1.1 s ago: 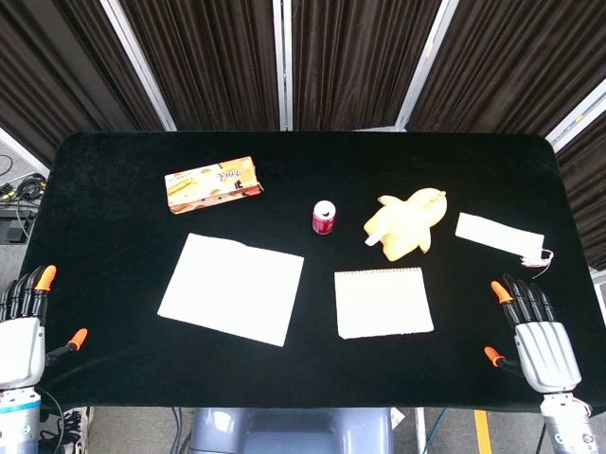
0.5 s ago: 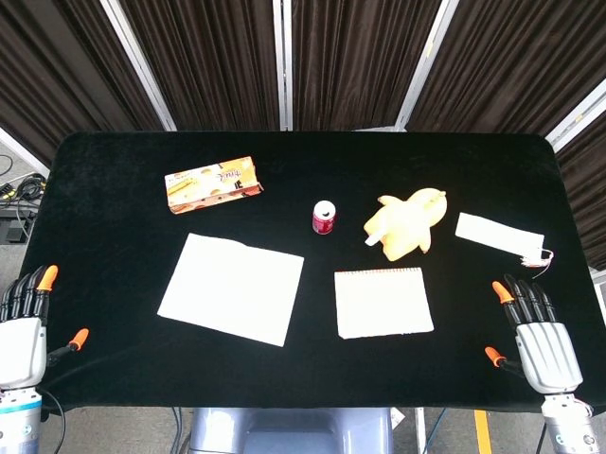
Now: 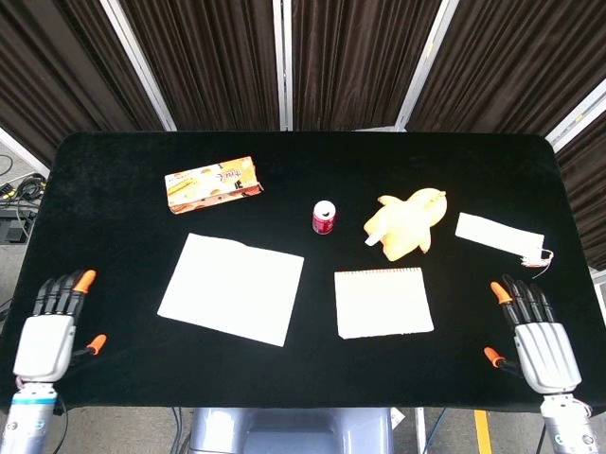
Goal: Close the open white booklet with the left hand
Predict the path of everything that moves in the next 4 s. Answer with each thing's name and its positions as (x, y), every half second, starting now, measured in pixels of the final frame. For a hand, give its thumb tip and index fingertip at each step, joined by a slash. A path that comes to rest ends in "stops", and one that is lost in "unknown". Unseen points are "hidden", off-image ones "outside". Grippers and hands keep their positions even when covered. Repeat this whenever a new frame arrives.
white booklet: (233, 290) (233, 290) (233, 290) (233, 290) (239, 285) (253, 283) (263, 289) stops
left robot hand: (103, 337)/(93, 272) (137, 326)/(149, 273) (165, 326)/(186, 275) (177, 321)/(199, 270) (187, 313)/(206, 269) (202, 308)/(222, 263) (215, 300)/(233, 258) (178, 311)/(186, 260) (131, 325)/(125, 264)

